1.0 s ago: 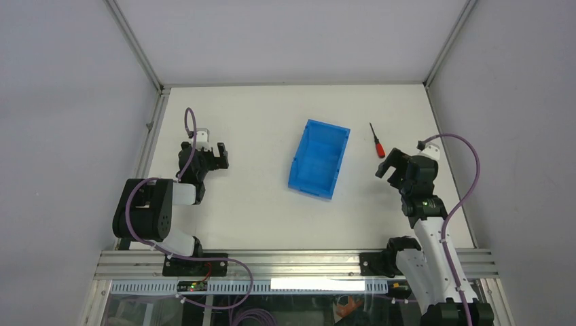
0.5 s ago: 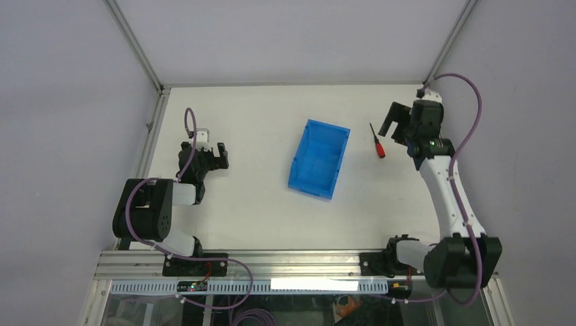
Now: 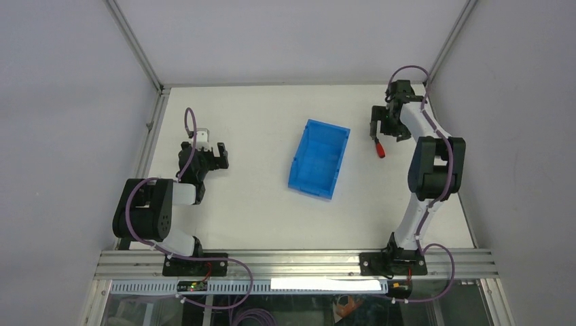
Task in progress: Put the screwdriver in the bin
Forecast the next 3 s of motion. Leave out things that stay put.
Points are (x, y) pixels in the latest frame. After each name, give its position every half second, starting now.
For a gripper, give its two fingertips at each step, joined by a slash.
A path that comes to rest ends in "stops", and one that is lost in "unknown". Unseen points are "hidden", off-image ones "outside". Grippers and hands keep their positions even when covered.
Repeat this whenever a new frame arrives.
red-handled screwdriver: (377, 141) (378, 141) (391, 124) (365, 111) (331, 135) (315, 162) (314, 164)
robot's right gripper: (375, 138)/(397, 139) (377, 150)/(382, 151) (388, 140)/(392, 140) (363, 122)/(367, 122) (323, 143)/(328, 143) (314, 171)/(319, 170) (310, 153)/(324, 152)

